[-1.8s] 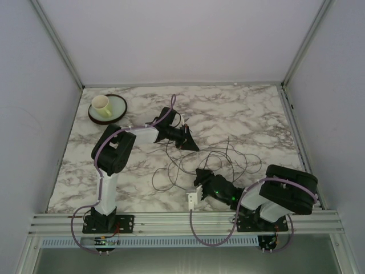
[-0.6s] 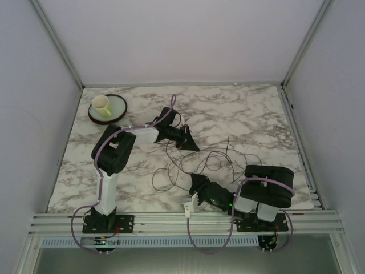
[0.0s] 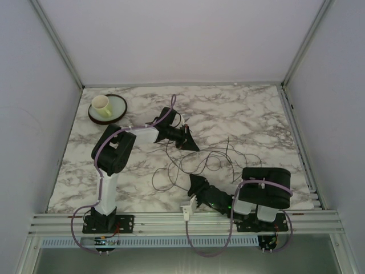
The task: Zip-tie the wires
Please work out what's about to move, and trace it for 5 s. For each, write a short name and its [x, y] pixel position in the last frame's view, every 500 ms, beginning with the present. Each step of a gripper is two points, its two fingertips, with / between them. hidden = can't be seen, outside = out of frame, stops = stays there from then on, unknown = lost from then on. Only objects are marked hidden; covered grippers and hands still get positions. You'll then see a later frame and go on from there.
robot's right gripper: [191, 181]/[190, 175] [189, 180]/[189, 179] [189, 180]/[189, 180] [188, 178]/[188, 178] [190, 170]/[190, 170] [193, 168]/[193, 168] [194, 165]/[195, 165] [199, 160]/[199, 160] [201, 159]/[201, 159] stops

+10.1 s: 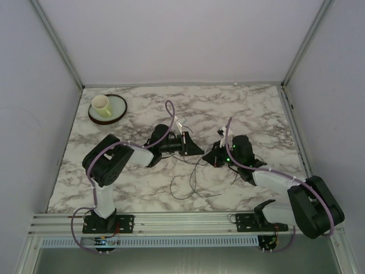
robot's right gripper: [203, 157]/[203, 157] [203, 157]/[203, 157] [202, 157]/[203, 157] [202, 158]/[202, 158] [202, 158]/[202, 158] [202, 158]/[203, 158] [206, 154]/[211, 151] [215, 143]/[220, 141] [210, 156]/[212, 155] [209, 158]/[211, 157] [206, 156]/[207, 155]

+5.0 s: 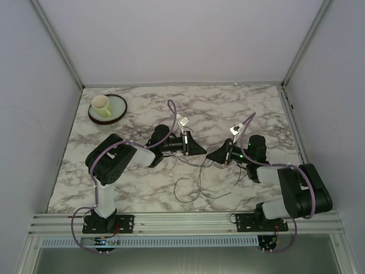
white zip tie: [206, 149] [206, 149] [207, 150] [208, 152] [207, 157] [204, 162] stops
robot's right gripper: [206, 156]/[207, 155] [205, 155]/[205, 154] [205, 155]/[206, 155] [208, 156]/[208, 156] [209, 161]/[209, 161] [206, 166]/[207, 166] [205, 169]/[205, 168] stops

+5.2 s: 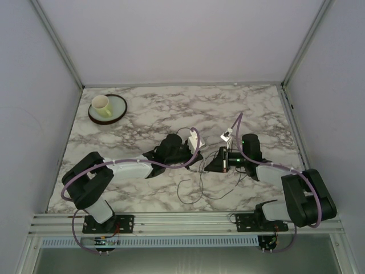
robot's right gripper: [204, 169]/[204, 169] [204, 170]/[204, 170] [204, 170]/[204, 170] [204, 170]/[204, 170] [204, 170]/[204, 170] [203, 168]/[203, 168] [203, 168]/[203, 168] [203, 167]/[203, 167] [202, 164]/[202, 165] [202, 163]/[202, 163] [202, 161]/[202, 161]

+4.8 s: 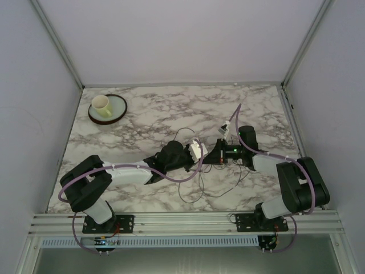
white zip tie: [201, 164] [201, 164] [201, 164] [201, 164] [201, 164] [202, 163] [203, 163] [203, 162] [203, 162] [205, 157] [205, 156]
robot's right gripper: [202, 161]/[202, 161] [202, 160]/[202, 160] [202, 160]/[202, 160] [203, 159]/[203, 159] [203, 158]/[204, 159] [205, 159]/[206, 160] [205, 153]/[207, 153] [204, 155]/[206, 155] [204, 156]/[204, 156] [203, 150]/[203, 150] [202, 147]/[204, 147]

